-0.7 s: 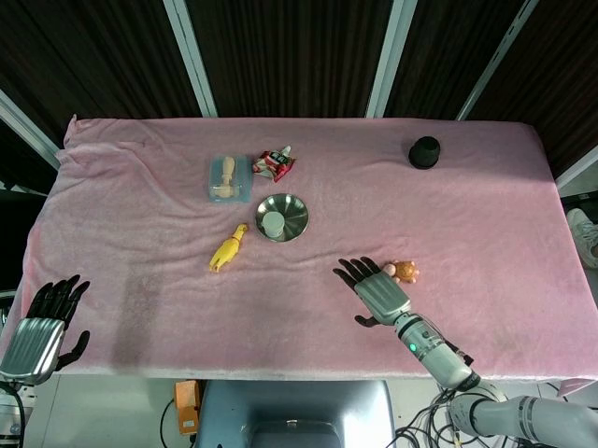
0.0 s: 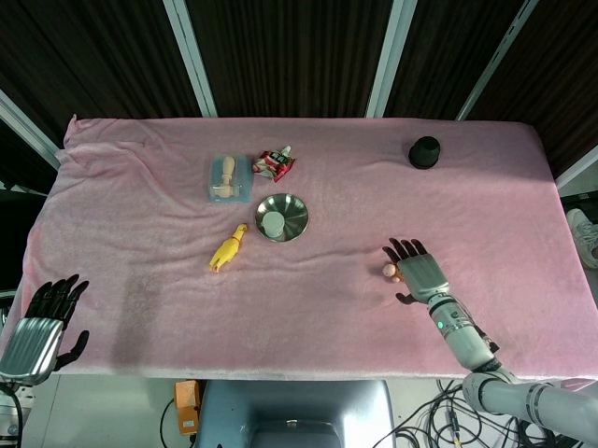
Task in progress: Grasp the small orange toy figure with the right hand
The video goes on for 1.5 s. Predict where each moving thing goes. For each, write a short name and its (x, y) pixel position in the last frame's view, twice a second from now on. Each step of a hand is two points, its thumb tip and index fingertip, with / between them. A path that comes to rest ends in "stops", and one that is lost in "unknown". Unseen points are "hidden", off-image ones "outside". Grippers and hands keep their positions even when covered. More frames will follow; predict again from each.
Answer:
right robot hand: (397, 295)/(383, 247) (405, 281)/(400, 257) (403, 277)/(402, 264) (405, 275)/(399, 252)

